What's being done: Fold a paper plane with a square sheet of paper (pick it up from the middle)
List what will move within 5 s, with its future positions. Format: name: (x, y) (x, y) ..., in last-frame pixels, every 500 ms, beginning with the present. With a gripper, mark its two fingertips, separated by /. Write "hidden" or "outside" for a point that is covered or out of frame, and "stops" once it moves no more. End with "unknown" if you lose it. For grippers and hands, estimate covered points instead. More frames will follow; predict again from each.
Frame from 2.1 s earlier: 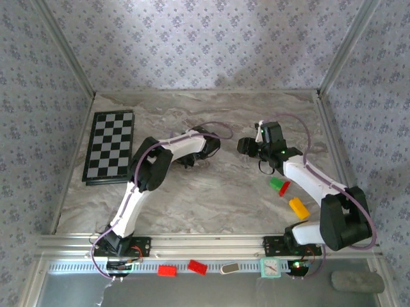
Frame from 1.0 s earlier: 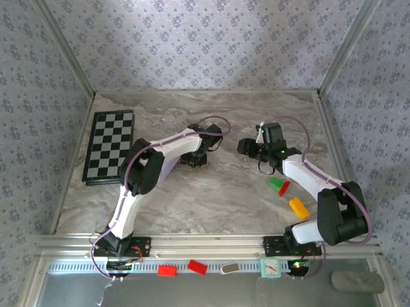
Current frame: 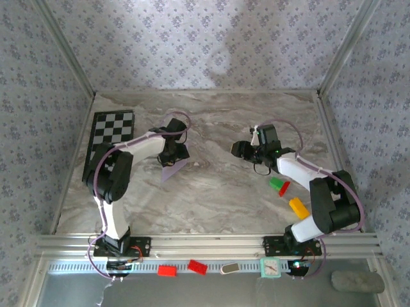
purple paper sheet: (175, 162) (194, 164) (206, 165) (206, 166) (206, 166) (206, 165) (206, 164) (206, 164) (206, 164) (205, 164) (211, 161)
robot's left gripper: (171, 163)/(184, 157) (182, 163)/(194, 160) (202, 171)/(210, 169) (200, 174)/(205, 172) (197, 177)/(202, 175) (198, 177)/(201, 173) (198, 176)/(201, 172) (198, 175)/(201, 171) (198, 176)/(201, 172) (194, 176)/(199, 171) (194, 169)/(209, 168)
robot's right gripper: (233, 150)/(242, 153) (229, 152)/(238, 156) (221, 166)/(227, 171) (220, 167)/(227, 172) (217, 170)/(224, 175) (213, 172)/(220, 177) (211, 171)/(217, 176) (207, 167)/(211, 171) (208, 169)/(211, 171) (211, 167)/(211, 167) (217, 163)/(217, 163)

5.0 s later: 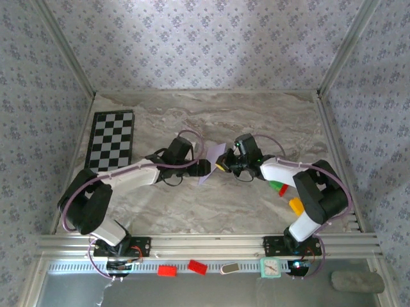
purple paper sheet: (211, 161) (216, 161) (217, 161) (218, 162) (220, 164) (222, 166) stops
robot's left gripper: (194, 169)/(208, 168) (201, 168)/(213, 177) (206, 172)/(214, 180) (208, 174)/(212, 178) (209, 175)/(211, 178) (212, 178)/(214, 180) stops
robot's right gripper: (217, 163)/(217, 163) (221, 166)/(221, 166) (221, 166)/(221, 166) (220, 166)/(221, 168) (225, 159)/(232, 171) (231, 156)/(240, 169) (225, 162)/(235, 174) (220, 168)/(228, 178) (223, 173)/(224, 174) stops

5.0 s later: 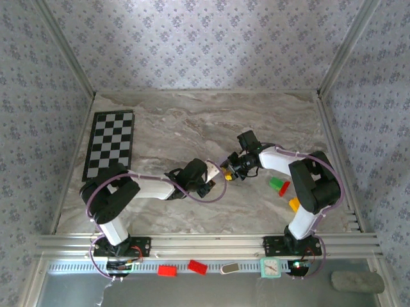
robot's right gripper: (221, 171)/(224, 175) (223, 163)/(233, 176) (228, 160)/(239, 173) (232, 158)/(243, 169) (227, 163)/(235, 169) (217, 169)/(222, 172) (213, 169)/(218, 172) (213, 166)/(218, 170) (211, 171)/(216, 173) stops

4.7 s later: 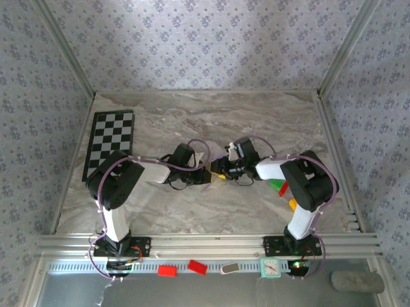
robot's left gripper: (211, 181)/(212, 181) (210, 181)/(212, 181) (206, 184)/(208, 184) (205, 185)/(207, 185) (205, 185)/(207, 185) (205, 186)/(206, 186) (203, 185)/(203, 185) (204, 189)/(204, 189) (206, 187)/(206, 187) stops
robot's right gripper: (210, 170)/(215, 173) (210, 170)/(216, 173) (210, 170)/(216, 173) (210, 170)/(216, 174) (207, 171)/(213, 174) (207, 169)/(213, 172) (217, 158)/(225, 162) (228, 159)/(237, 164) (228, 160)/(237, 164) (217, 165)/(225, 168) (208, 169)/(215, 173)

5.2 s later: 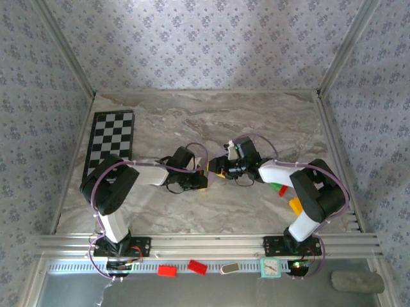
robot's right gripper: (207, 169)/(214, 172) (208, 168)/(215, 171) (209, 169)/(216, 172) (211, 170)/(218, 174) (210, 169)/(217, 173) (209, 170)/(216, 174) (209, 171)/(216, 174) (211, 171)/(217, 174) (214, 173)/(217, 174) stops

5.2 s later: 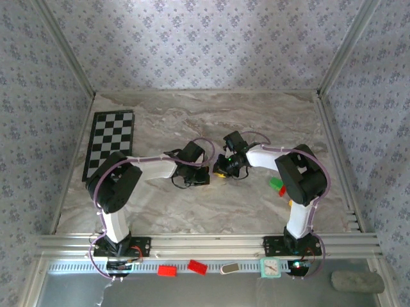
robot's left gripper: (208, 184)/(208, 184) (207, 183)/(207, 183) (209, 185)/(209, 185) (201, 194)/(201, 194) (202, 183)/(202, 183) (203, 185)/(203, 185) (203, 185)/(203, 185) (203, 185)/(203, 185) (204, 178)/(204, 178) stops
robot's right gripper: (215, 173)/(218, 174) (215, 173)/(218, 174) (215, 173)/(218, 174) (215, 173)/(217, 174) (209, 177)/(211, 178) (209, 176)/(211, 177) (211, 166)/(213, 167) (212, 168)/(215, 168) (212, 168)/(214, 169) (212, 167)/(214, 167) (211, 170)/(213, 171)

